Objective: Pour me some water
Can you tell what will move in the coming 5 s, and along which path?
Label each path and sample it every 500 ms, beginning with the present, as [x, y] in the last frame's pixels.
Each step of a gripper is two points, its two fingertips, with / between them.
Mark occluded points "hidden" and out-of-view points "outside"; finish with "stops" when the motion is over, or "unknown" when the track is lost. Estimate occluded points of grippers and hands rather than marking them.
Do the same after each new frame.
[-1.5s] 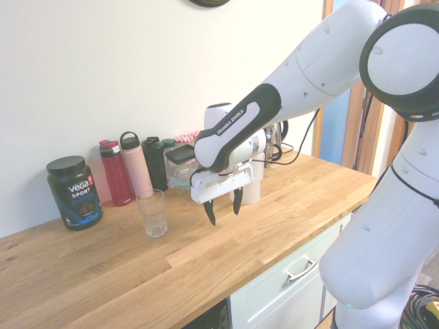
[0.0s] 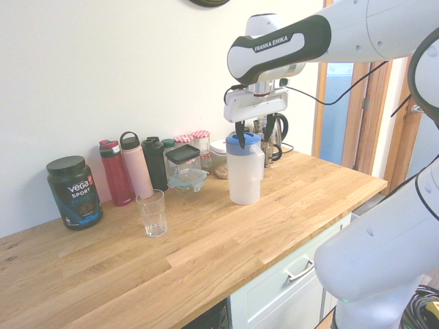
translucent pitcher with blue lid: [245, 169] [245, 169] [245, 169] [245, 169] [244, 168] [243, 165] [233, 153] [200, 160] [188, 172] [191, 179] [194, 185]
white gripper with black fingers: [243, 149]/[266, 142] [244, 157]/[266, 149] [244, 164]/[266, 156] [248, 166]/[264, 159] [251, 166]/[260, 162] [251, 164]/[260, 159] [243, 151]/[251, 146] [213, 152]/[220, 147] [199, 160]/[204, 155] [199, 167]/[204, 161] [199, 171]/[204, 166]

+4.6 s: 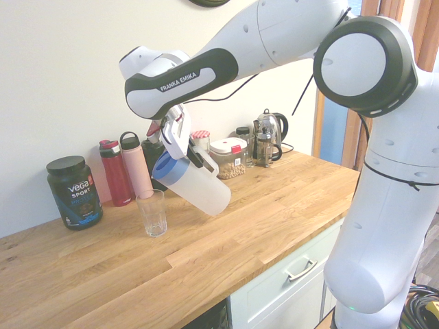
translucent pitcher with blue lid: [192, 180] [194, 186] [192, 184] [189, 181] [203, 176] [231, 167] [246, 162] stops
white gripper with black fingers: [199, 168]/[204, 162] [200, 172]/[204, 166] [196, 171]/[201, 166] [193, 168]/[197, 163] [209, 164]/[214, 159] [240, 158]/[246, 153] [256, 156]/[263, 152] [252, 160]/[261, 156] [251, 163]/[261, 160] [252, 164]/[262, 161] [253, 162]/[267, 159]

